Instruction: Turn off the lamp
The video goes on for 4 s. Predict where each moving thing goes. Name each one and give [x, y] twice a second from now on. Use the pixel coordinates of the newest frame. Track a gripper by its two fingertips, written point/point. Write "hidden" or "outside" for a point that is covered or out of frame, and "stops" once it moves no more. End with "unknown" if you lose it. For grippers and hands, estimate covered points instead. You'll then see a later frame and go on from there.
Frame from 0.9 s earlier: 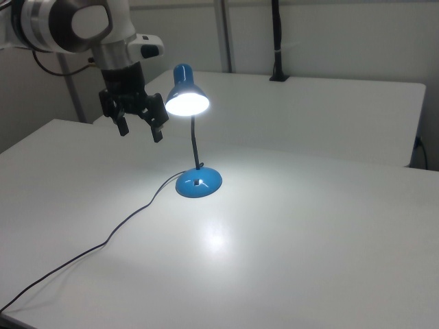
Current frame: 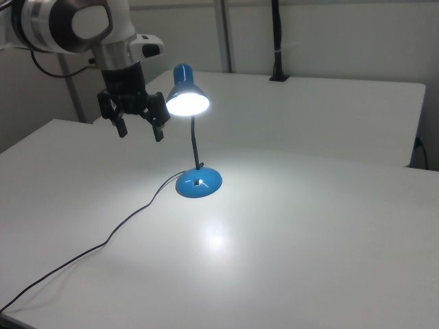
gripper: [160, 139]/[127, 136] [180, 145]/[143, 148] [186, 163]/[177, 162] [199, 178]/[199, 178] [198, 179]/[198, 179] [197, 185]/[197, 185] [197, 185]/[197, 185] [178, 195]/[177, 195] [176, 166]/[148, 163]

